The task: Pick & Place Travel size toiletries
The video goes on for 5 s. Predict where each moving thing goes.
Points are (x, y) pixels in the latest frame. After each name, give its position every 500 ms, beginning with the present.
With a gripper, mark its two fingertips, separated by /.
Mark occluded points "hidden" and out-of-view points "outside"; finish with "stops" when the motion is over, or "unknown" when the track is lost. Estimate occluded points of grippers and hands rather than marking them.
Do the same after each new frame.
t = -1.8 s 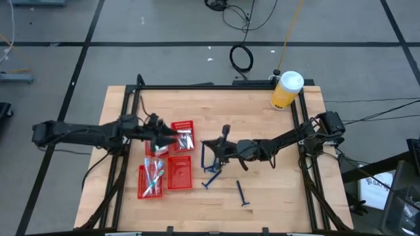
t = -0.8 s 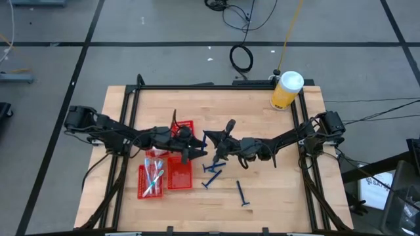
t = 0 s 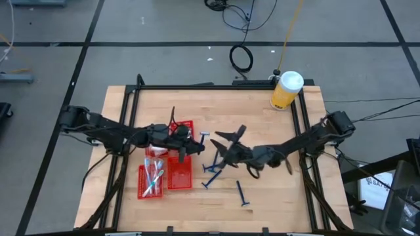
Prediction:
blue disposable razor: (201, 143) (190, 160) (182, 175) (186, 175) stops
blue disposable razor: (242, 194) (242, 194) (242, 194) (242, 194) (242, 194) (239, 193) (227, 188) (226, 189) (226, 189) (227, 180) (228, 157)
robot's left gripper: (206, 149)/(206, 149) (174, 176)/(175, 177) (175, 169)/(177, 172) (179, 162)/(180, 169) (182, 148)/(184, 156) (183, 146)/(185, 154) (183, 146)/(185, 154) (183, 144)/(186, 152) (184, 137)/(188, 144) stops
robot's right gripper: (211, 138)/(215, 132) (228, 136)/(234, 127) (228, 139)/(233, 130) (223, 156)/(226, 145) (245, 199)/(244, 189) (249, 213)/(247, 205) (226, 187)/(223, 178) (230, 197)/(230, 188) (234, 191)/(234, 184) (236, 184)/(236, 183) (232, 164)/(232, 163)

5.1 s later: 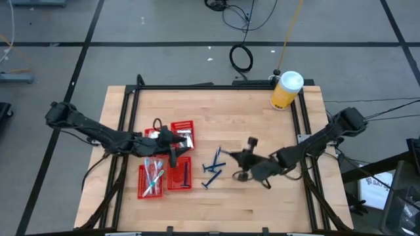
blue disposable razor: (228, 153) (230, 144) (230, 147) (224, 147) (204, 155) (180, 171) (175, 173) stops
robot's left gripper: (188, 139)/(191, 147) (209, 147)/(210, 158) (225, 141)/(226, 152) (228, 145)/(229, 150) (211, 148)/(211, 149) (180, 169)/(181, 170) (178, 170)/(179, 173) (178, 167)/(181, 175) (184, 161)/(187, 169) stops
robot's right gripper: (231, 155)/(231, 154) (226, 145)/(226, 144) (226, 150)/(226, 149) (225, 150)/(226, 149) (225, 154)/(227, 142) (225, 153)/(227, 141) (225, 153)/(227, 142) (225, 156)/(227, 144) (219, 168)/(220, 157) (217, 165)/(214, 155) (218, 164)/(216, 157)

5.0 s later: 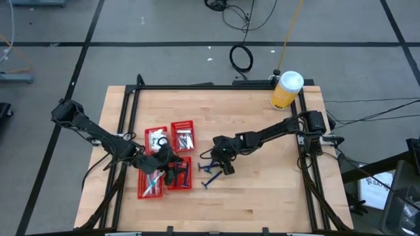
blue disposable razor: (209, 167) (210, 166) (217, 160) (221, 156) (222, 156) (223, 155) (219, 153) (211, 151) (188, 162) (177, 172) (178, 175)
robot's left gripper: (185, 161)/(187, 170) (185, 160)/(187, 170) (185, 160)/(187, 169) (189, 155)/(191, 165) (207, 147)/(208, 159) (224, 150)/(224, 163) (225, 154)/(225, 158) (220, 153)/(220, 153) (189, 167)/(189, 168) (180, 169)/(181, 172) (180, 167)/(183, 173)
robot's right gripper: (218, 164)/(216, 157) (224, 163)/(223, 162) (223, 161)/(222, 160) (218, 156)/(218, 155) (220, 154)/(220, 153) (220, 156)/(220, 154) (220, 156)/(220, 155) (220, 155)/(221, 148) stops

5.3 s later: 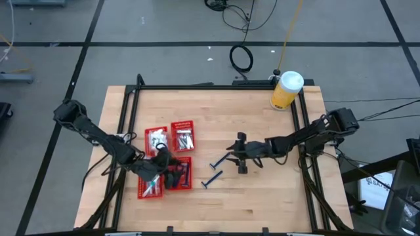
blue disposable razor: (219, 161) (219, 161) (220, 161) (220, 158) (218, 157) (216, 156) (216, 156) (215, 158) (199, 155) (183, 166) (180, 174)
robot's left gripper: (183, 163)/(186, 173) (186, 158)/(189, 168) (186, 158)/(189, 168) (186, 158)/(189, 167) (195, 151)/(197, 163) (209, 148)/(210, 160) (217, 150)/(218, 163) (217, 158)/(217, 162) (210, 155)/(210, 156) (183, 168)/(183, 169) (182, 172)/(183, 174)
robot's right gripper: (226, 159)/(226, 150) (223, 162)/(222, 154) (229, 163)/(229, 160) (225, 161)/(225, 160) (215, 155)/(214, 154) (213, 158)/(213, 157) (214, 157)/(214, 156) (213, 158)/(213, 157) (214, 157)/(214, 153) (215, 163)/(215, 154) (215, 163)/(215, 155)

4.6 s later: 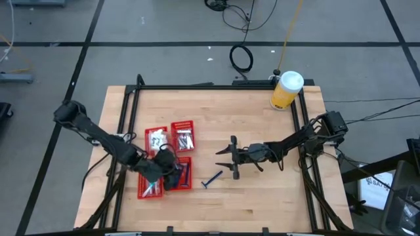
blue disposable razor: (212, 180) (212, 180) (212, 180) (212, 179) (214, 178) (218, 171) (220, 157) stops
robot's left gripper: (182, 171)/(182, 172) (182, 173)/(183, 175) (182, 166)/(186, 174) (193, 165)/(196, 176) (195, 165)/(196, 176) (195, 164)/(196, 176) (200, 157)/(202, 170) (215, 148)/(217, 161) (218, 149)/(219, 161) (224, 151)/(224, 163) (222, 157)/(222, 162)
robot's right gripper: (215, 163)/(215, 154) (215, 163)/(215, 154) (216, 174)/(215, 165) (220, 179)/(218, 171) (225, 175)/(225, 174) (218, 167)/(218, 166) (223, 154)/(223, 153) (222, 156)/(222, 155) stops

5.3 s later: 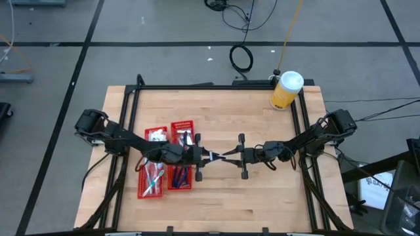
blue disposable razor: (219, 157) (184, 167) (180, 172) stops
robot's left gripper: (220, 157)/(220, 158) (191, 167)/(191, 168) (181, 169)/(184, 175) (180, 166)/(185, 180) (173, 154)/(173, 171) (157, 137)/(151, 157) (162, 134)/(159, 152) (165, 137)/(162, 154) stops
robot's right gripper: (222, 159)/(222, 155) (222, 160)/(222, 155) (222, 160)/(221, 154) (222, 160)/(221, 154) (228, 158)/(228, 152) (254, 150)/(253, 144) (255, 146)/(255, 141) (263, 147)/(262, 142) (267, 151)/(266, 146) stops

